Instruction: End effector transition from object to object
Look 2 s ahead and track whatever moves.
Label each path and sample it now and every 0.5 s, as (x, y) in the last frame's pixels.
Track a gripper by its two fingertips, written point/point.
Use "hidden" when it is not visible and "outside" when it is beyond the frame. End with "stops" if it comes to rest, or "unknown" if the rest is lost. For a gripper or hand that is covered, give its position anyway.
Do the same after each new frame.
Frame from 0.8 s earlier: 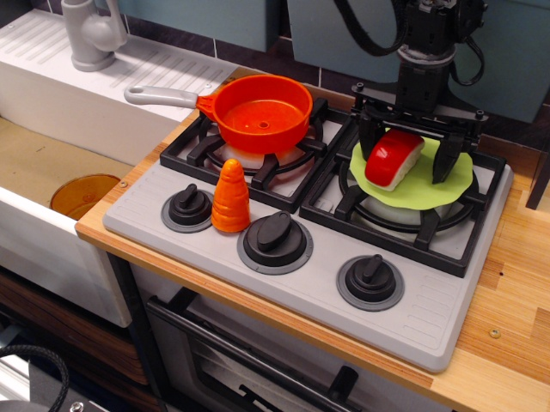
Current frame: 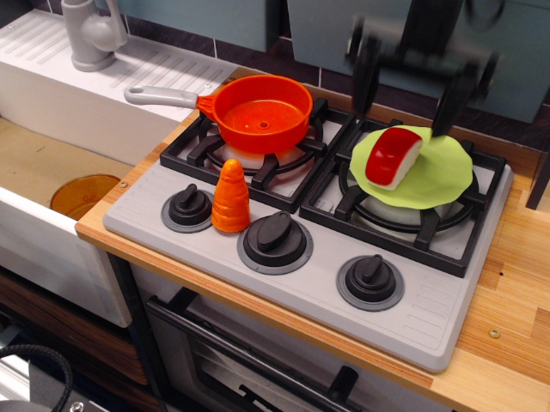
black robot gripper: (359, 115)/(437, 136) (313, 48)/(392, 79) (250, 38)/(319, 74) (229, 77)/(290, 114) (210, 126)/(267, 164)

